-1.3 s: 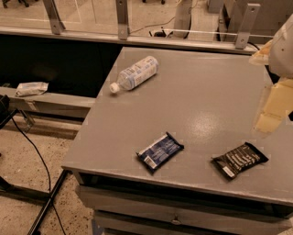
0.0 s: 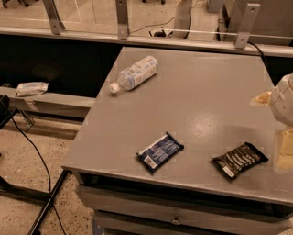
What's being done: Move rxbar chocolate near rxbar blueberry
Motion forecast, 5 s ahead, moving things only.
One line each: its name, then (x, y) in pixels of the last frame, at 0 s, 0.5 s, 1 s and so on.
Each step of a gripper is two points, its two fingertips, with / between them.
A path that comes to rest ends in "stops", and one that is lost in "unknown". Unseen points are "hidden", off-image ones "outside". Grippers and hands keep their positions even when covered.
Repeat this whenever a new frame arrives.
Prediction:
black chocolate rxbar: (240, 160) (240, 160) (240, 160) (240, 160) (240, 160) (240, 160) (234, 148) (225, 130) (206, 109) (190, 121) (174, 132)
robot gripper with yellow fingers: (251, 103)/(280, 172) (238, 111)/(275, 178) (225, 119)/(270, 184) (218, 127)/(264, 187) (222, 136)/(257, 182) (226, 144)/(250, 176) (223, 136)/(241, 161) (216, 119)/(231, 142) (198, 97)/(211, 119) (183, 109)/(195, 131) (168, 121)/(179, 142)

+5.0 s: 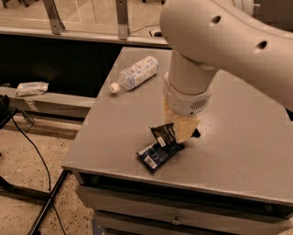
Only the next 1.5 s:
black chocolate rxbar: (174, 132) (171, 136) stops
robot gripper with yellow fingers: (168, 121)/(179, 142) (155, 110)/(182, 156) (158, 93)/(194, 153) (200, 70)/(229, 134)

